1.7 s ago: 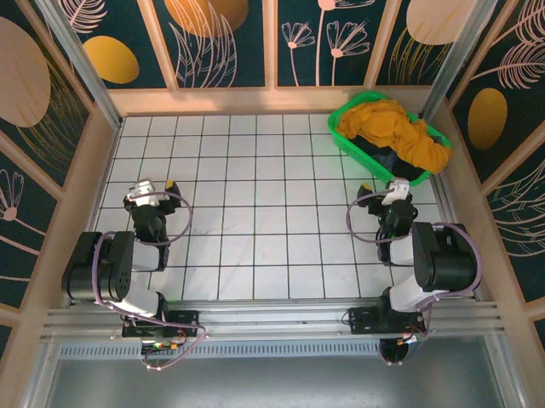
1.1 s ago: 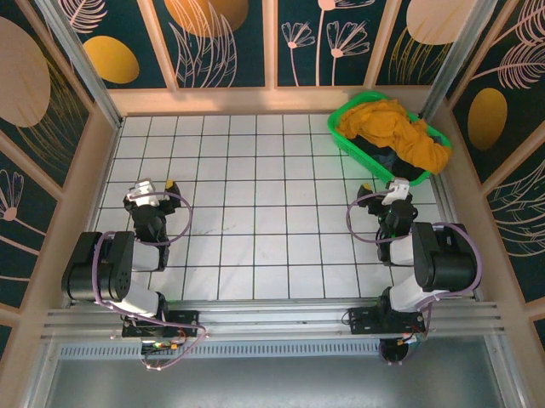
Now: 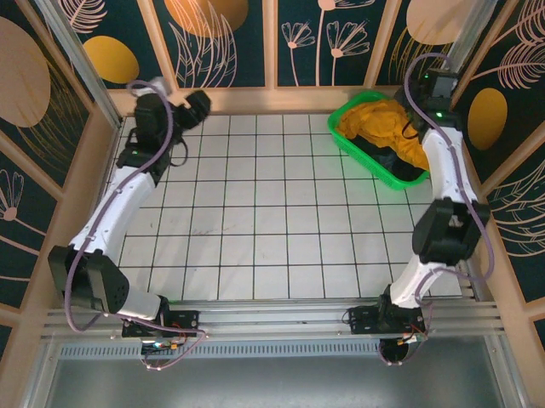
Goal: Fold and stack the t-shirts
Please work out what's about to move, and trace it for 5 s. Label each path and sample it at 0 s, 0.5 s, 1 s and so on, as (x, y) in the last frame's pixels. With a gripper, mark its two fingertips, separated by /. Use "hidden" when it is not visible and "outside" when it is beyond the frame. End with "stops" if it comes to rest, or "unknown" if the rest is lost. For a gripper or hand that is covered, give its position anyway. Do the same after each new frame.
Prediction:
orange t-shirt: (393, 133) (393, 133) (390, 122) (341, 146) (293, 179) (270, 197) (270, 197) (271, 196) (282, 194) (298, 198) (308, 201)
robot's left gripper: (180, 108)/(201, 95) (242, 129)/(259, 122) (236, 131)/(253, 124) (215, 137)/(234, 129) (178, 152)/(201, 139) (198, 196)/(217, 187) (194, 203)/(211, 191) (178, 203)/(193, 188) (187, 204)/(201, 190) (204, 202)/(217, 188) (219, 213)/(231, 196)
robot's right gripper: (406, 92)/(422, 106) (388, 123)/(393, 128) (402, 95)/(402, 96) (351, 86)/(351, 86) (238, 171)/(252, 169) (281, 210)/(295, 209) (245, 247)/(258, 238) (213, 243)/(218, 239) (299, 228)/(299, 228) (358, 234)/(359, 234) (375, 226)/(375, 226)

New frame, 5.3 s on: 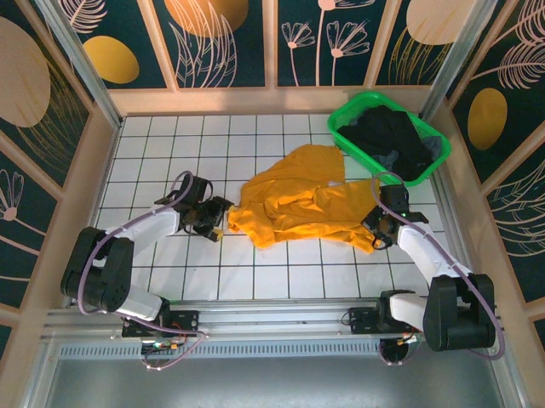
orange t-shirt: (308, 201) (282, 164) (255, 127) (233, 104) (228, 134) (223, 164) (219, 188) stops
robot's left gripper: (223, 231)/(231, 211) (233, 217)/(233, 214) (176, 134)/(176, 133) (108, 17)/(108, 17) (136, 126)/(136, 126) (135, 132)/(136, 132) (144, 158)/(144, 158) (136, 166)/(136, 166) (139, 180)/(139, 180) stops
robot's right gripper: (373, 226)/(373, 227) (368, 227)/(368, 227) (348, 150)/(348, 150) (345, 27)/(345, 27) (344, 66)/(345, 66) (327, 109)/(337, 111) (347, 189)/(348, 189) (289, 221)/(299, 220) (270, 230)/(280, 228) (272, 219)/(282, 217) (280, 176)/(291, 177)

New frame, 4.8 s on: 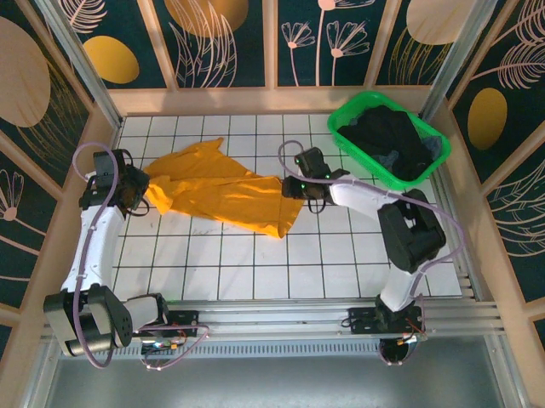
orange t-shirt: (221, 190) (221, 190) (222, 188) (230, 180) (209, 175) (193, 168) (230, 181) (232, 211) (232, 211) (251, 202) (252, 202)
robot's left gripper: (140, 183)/(140, 182) (143, 189)/(143, 189) (143, 190)/(143, 189) (137, 179)/(138, 179) (87, 134)/(87, 134) (56, 70)/(56, 69) (135, 111)/(146, 93) (152, 194)/(162, 183) (154, 210)/(163, 199) (152, 214)/(160, 203) (161, 228)/(166, 222)
robot's right gripper: (286, 189)/(298, 190) (275, 176)/(285, 176) (278, 177)/(278, 177) (289, 157)/(289, 157) (319, 128)/(319, 128) (343, 85)/(344, 85) (325, 88)/(335, 91) (315, 183)/(324, 184) (297, 219)/(302, 219) (331, 191)/(336, 193) (331, 185)/(341, 189)

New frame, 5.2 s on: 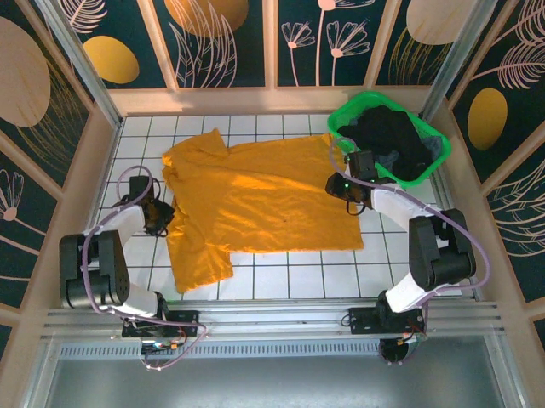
orange t-shirt: (253, 202) (247, 204) (240, 206) (238, 207) (238, 205) (241, 188) stops
robot's left gripper: (166, 222)/(168, 219) (172, 207)/(173, 206) (145, 221)/(145, 221) (133, 222)/(135, 217) (168, 204)/(170, 200) (158, 190)/(167, 176) (165, 269)/(173, 258) (176, 287)/(185, 276) (181, 279)/(181, 279) (187, 262)/(188, 262) (181, 226)/(181, 226)
robot's right gripper: (330, 186)/(336, 188) (323, 193)/(327, 194) (318, 193)/(321, 194) (313, 192)/(317, 193) (314, 196)/(318, 197) (317, 184)/(326, 188) (320, 208)/(330, 211) (319, 218)/(330, 220) (345, 227)/(355, 232) (349, 233)/(353, 236) (347, 218)/(347, 218)

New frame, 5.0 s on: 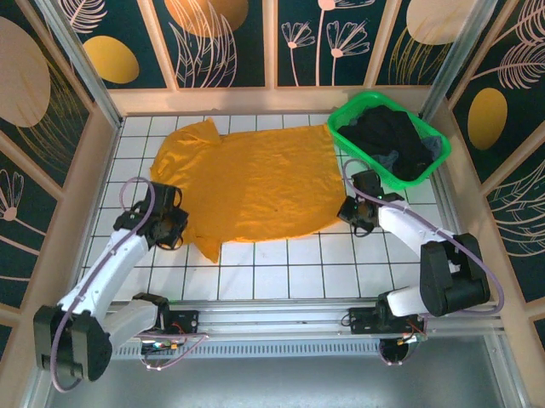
orange t-shirt: (241, 184) (243, 174) (241, 170) (241, 168) (241, 168) (242, 174) (247, 200) (248, 205) stops
robot's left gripper: (181, 225)/(181, 225) (174, 179)/(174, 179) (170, 160)/(170, 160) (167, 151)/(167, 151) (161, 168)/(173, 156) (164, 201)/(168, 196) (161, 236)/(165, 229) (185, 186)/(192, 179) (205, 199)/(212, 195) (209, 204)/(214, 201) (213, 202)/(213, 202)
robot's right gripper: (347, 217)/(347, 217) (338, 186)/(338, 186) (338, 171)/(338, 171) (339, 164)/(339, 164) (335, 170)/(346, 177) (332, 186)/(337, 189) (340, 217)/(347, 222) (311, 198)/(323, 202) (299, 196)/(311, 200) (296, 194)/(307, 197) (295, 193)/(306, 196)

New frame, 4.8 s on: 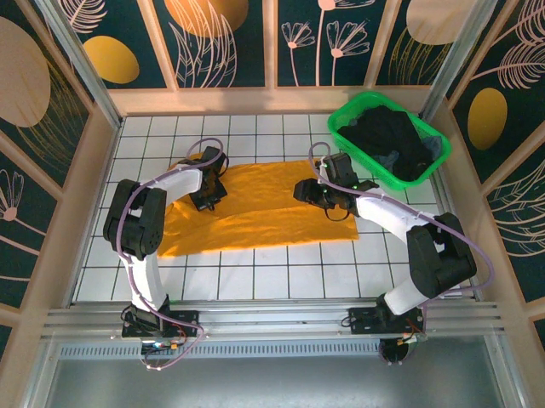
robot's left gripper: (211, 203)/(212, 202) (220, 199)/(221, 199) (224, 197)/(228, 196) (173, 189)/(181, 183) (179, 198)/(186, 192) (180, 201)/(187, 196) (180, 216)/(184, 213) (167, 197)/(177, 190) (175, 196)/(181, 191) (176, 198)/(181, 195) (178, 201)/(181, 199)
robot's right gripper: (296, 193)/(306, 197) (295, 193)/(306, 196) (295, 193)/(306, 197) (285, 194)/(294, 197) (283, 194)/(293, 197) (283, 196)/(293, 198) (283, 197)/(292, 200) (282, 196)/(292, 199) (280, 194)/(289, 197) stops

